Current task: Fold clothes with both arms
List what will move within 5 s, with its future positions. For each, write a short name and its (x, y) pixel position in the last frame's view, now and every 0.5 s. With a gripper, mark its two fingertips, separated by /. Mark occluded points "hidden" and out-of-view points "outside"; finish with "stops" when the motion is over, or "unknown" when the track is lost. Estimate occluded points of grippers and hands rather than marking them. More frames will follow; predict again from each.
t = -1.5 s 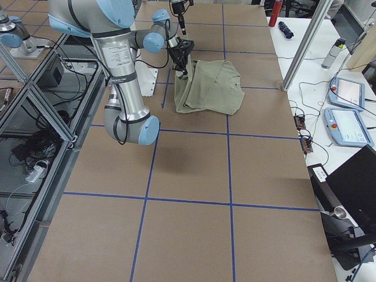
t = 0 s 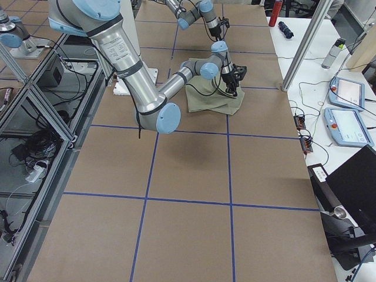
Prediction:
robot's left gripper: (222, 51)/(223, 51) (226, 53)/(226, 53) (227, 55)/(227, 55) (227, 51)/(226, 55) (215, 48)/(214, 52) (201, 56)/(201, 58) (194, 60)/(195, 62) (193, 60)/(194, 62) (191, 62)/(191, 63) (190, 58)/(190, 58) (198, 50)/(198, 50)
robot's right gripper: (235, 96)/(234, 96) (241, 100)/(241, 100) (241, 105)/(241, 105) (242, 102)/(240, 107) (237, 93)/(235, 104) stops

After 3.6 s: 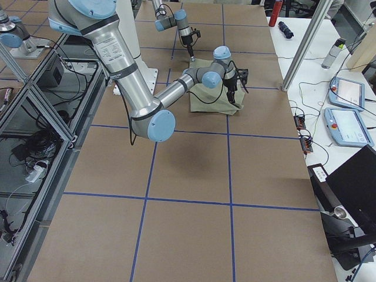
olive green shirt: (215, 86) (213, 85) (212, 83) (213, 80) (222, 73) (229, 70) (235, 67) stops
robot's left gripper: (193, 60)/(193, 62) (191, 62)/(191, 63) (189, 56)/(189, 56) (202, 48)/(202, 48) (236, 47)/(236, 47) (256, 42)/(256, 42) (251, 38)/(248, 42) (243, 34)/(239, 39) stops
robot's right gripper: (236, 91)/(234, 103) (236, 91)/(233, 103) (235, 91)/(233, 103) (235, 91)/(233, 102) (233, 89)/(231, 101) (231, 87)/(229, 98) (231, 79)/(227, 90) (236, 74)/(232, 83) (234, 75)/(230, 83) (232, 78)/(229, 85) (232, 80)/(230, 85)

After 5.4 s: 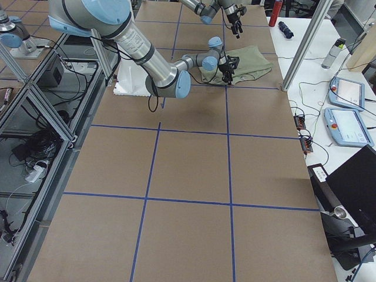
olive green shirt: (237, 66) (231, 71) (224, 75) (218, 80) (216, 81) (214, 83) stops
robot's right gripper: (231, 82)/(230, 84) (229, 81)/(229, 81) (214, 86)/(214, 86) (196, 93)/(196, 93) (193, 95)/(192, 97) (192, 85)/(191, 94) (183, 84)/(183, 93) (181, 87)/(182, 94) (181, 89)/(182, 94) (181, 92)/(181, 93) (183, 93)/(183, 94)

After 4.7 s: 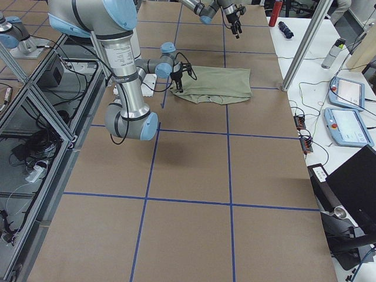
robot's left gripper: (241, 35)/(238, 40) (240, 35)/(238, 40) (240, 35)/(238, 40) (240, 35)/(237, 40) (238, 37)/(236, 41) (238, 37)/(235, 41) (238, 38)/(235, 42) (237, 38)/(235, 42) (234, 40)/(232, 43) (208, 45)/(208, 45) (190, 55)/(191, 54)
robot's right gripper: (182, 92)/(182, 92) (182, 96)/(182, 97) (179, 99)/(178, 101) (183, 87)/(181, 96) (206, 84)/(204, 95) (221, 89)/(220, 98) (224, 95)/(223, 103) (229, 103)/(230, 110) (226, 97)/(226, 108) (210, 88)/(207, 101) (195, 86)/(190, 98)

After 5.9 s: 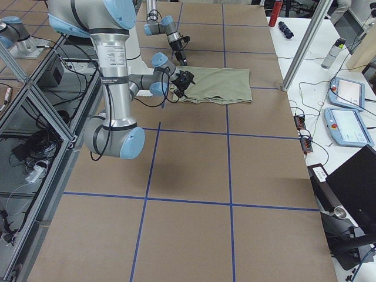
robot's right gripper: (194, 85)/(187, 97) (193, 84)/(186, 97) (193, 84)/(186, 96) (192, 84)/(185, 96) (187, 79)/(179, 90) (180, 82)/(173, 92) (180, 86)/(173, 94) (181, 88)/(174, 95) (181, 89)/(174, 96) (179, 90)/(177, 93) (179, 89)/(178, 90)

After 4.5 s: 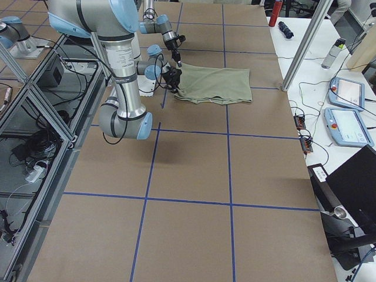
olive green shirt: (213, 85) (207, 82) (202, 80) (196, 77) (200, 78) (203, 80) (206, 81) stops
robot's left gripper: (180, 68)/(180, 68) (180, 66)/(180, 66) (172, 50)/(172, 50) (170, 43)/(170, 43) (188, 52)/(188, 52) (205, 58)/(205, 58) (217, 59)/(217, 60) (219, 61)/(220, 61) (221, 56)/(221, 59) (222, 51)/(222, 56) (222, 51)/(222, 56)
robot's right gripper: (179, 90)/(177, 92) (179, 88)/(178, 89) (174, 72)/(173, 73) (172, 66)/(171, 67) (193, 73)/(192, 74) (212, 81)/(211, 81) (218, 83)/(218, 84) (219, 84)/(219, 84) (223, 78)/(218, 85) (213, 75)/(208, 85) (211, 80)/(207, 89)

